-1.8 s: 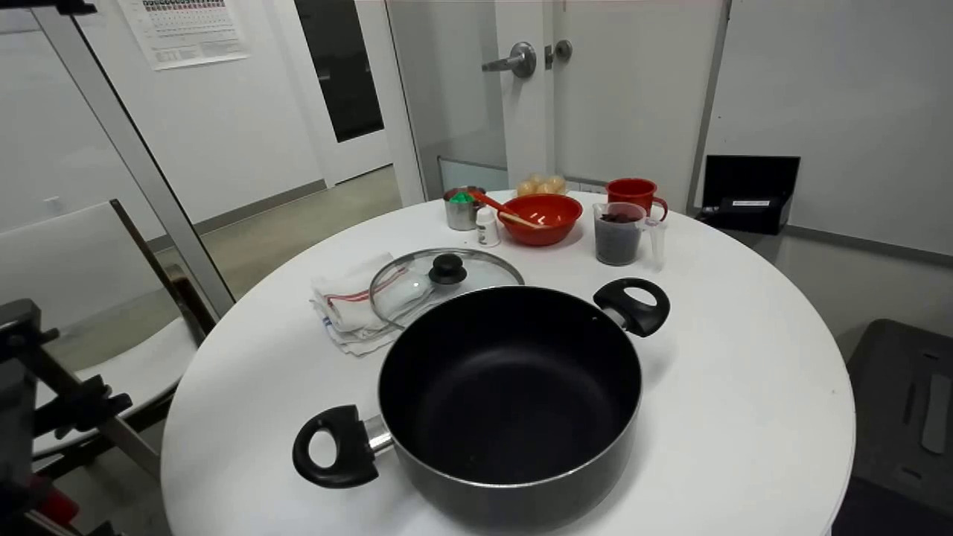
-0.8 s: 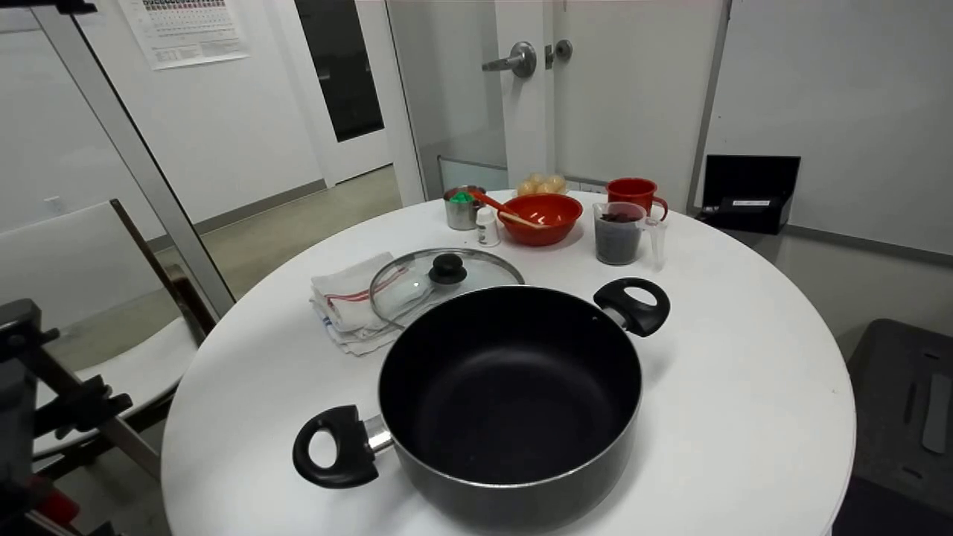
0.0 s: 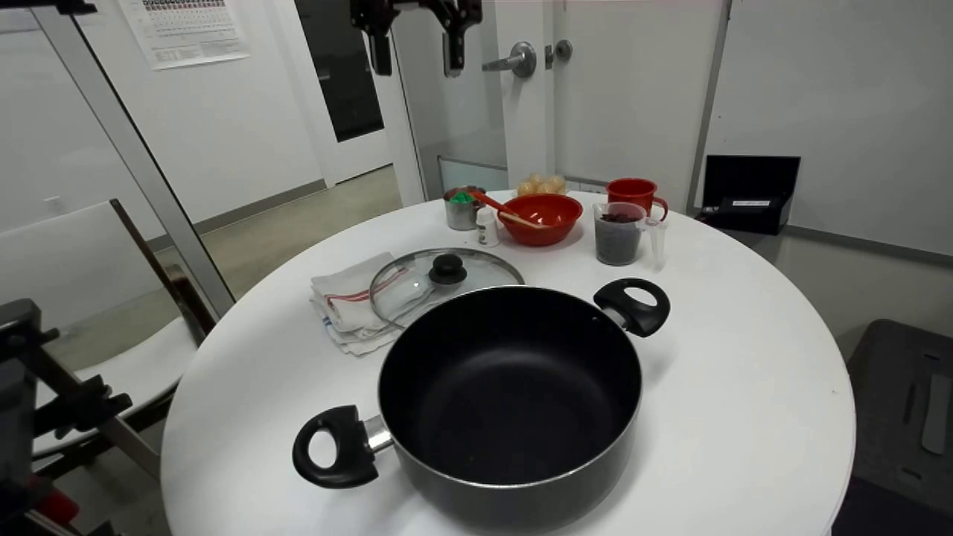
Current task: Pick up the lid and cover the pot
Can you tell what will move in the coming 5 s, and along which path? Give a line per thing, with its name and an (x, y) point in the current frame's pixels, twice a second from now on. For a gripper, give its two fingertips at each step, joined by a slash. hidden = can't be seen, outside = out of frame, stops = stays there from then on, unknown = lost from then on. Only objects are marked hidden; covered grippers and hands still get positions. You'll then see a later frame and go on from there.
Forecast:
glass lid with black knob: (447, 289) (447, 289) (447, 289) (447, 289) (447, 289) (447, 289) (447, 289) (448, 284) (452, 270) (456, 256) (455, 239)
gripper: (453, 76)/(389, 76) (462, 151)/(404, 145) (471, 188)/(416, 179) (463, 227)/(412, 216) (464, 250)/(414, 239) (469, 263)/(420, 251) (471, 271)/(426, 260) (463, 273)/(438, 267) (467, 268)/(442, 262) (473, 240)/(448, 236) (468, 218)/(442, 215)

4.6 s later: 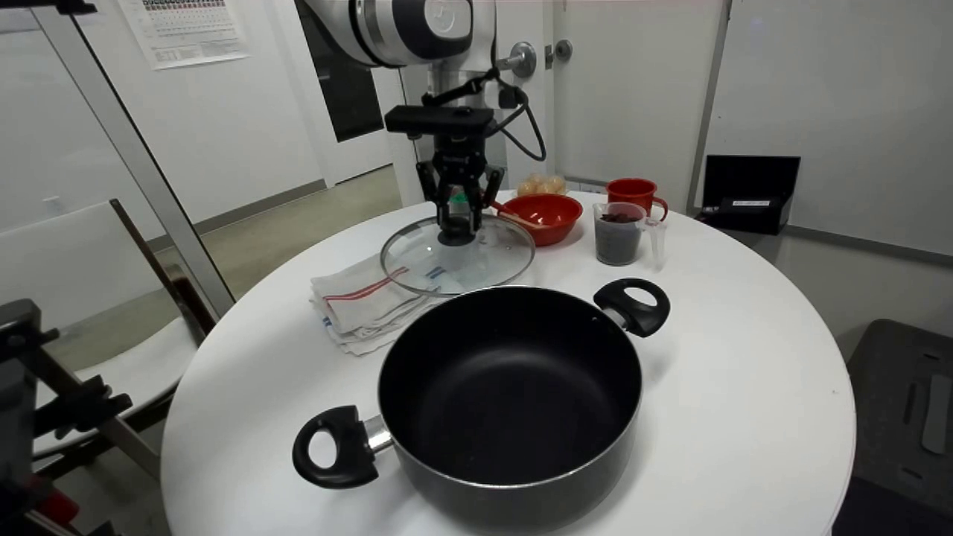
glass lid with black knob: (457, 253) (454, 235) (469, 219) (477, 240) (481, 275) (488, 313) (487, 337) (489, 340) (494, 345) (498, 356) (502, 363)
gripper: (473, 235)/(447, 231) (469, 215)/(442, 212) (484, 195)/(456, 193) (495, 212)/(466, 207) (498, 252)/(472, 238) (502, 290)/(480, 270) (500, 312)/(481, 289) (500, 318)/(484, 291) (502, 323)/(489, 294) (505, 336)/(495, 303) (511, 344)/(501, 310)

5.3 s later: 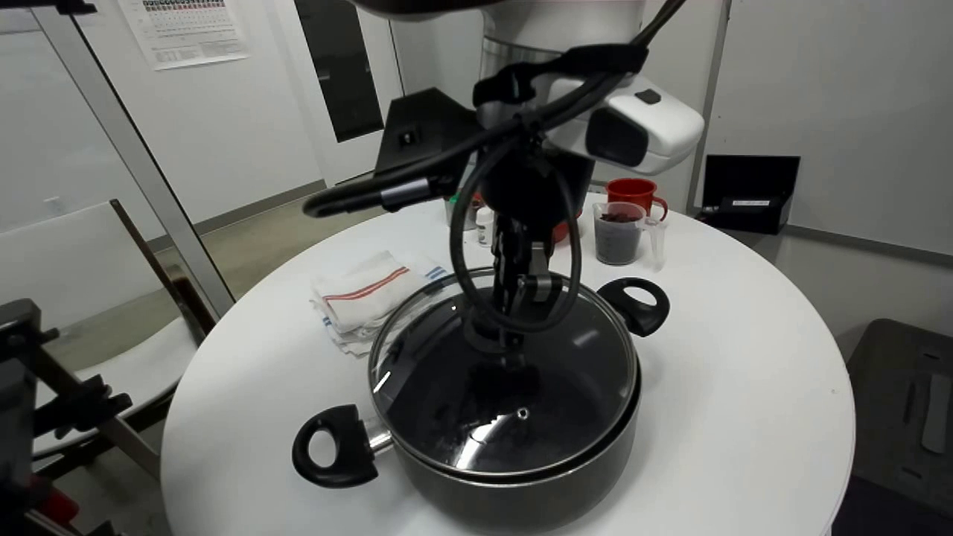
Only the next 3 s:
gripper: (510, 347)/(502, 313) (511, 352)/(506, 317) (511, 354)/(508, 320) (510, 352)/(507, 320) (511, 353)/(507, 315) (516, 351)/(509, 293) (517, 345)/(509, 288)

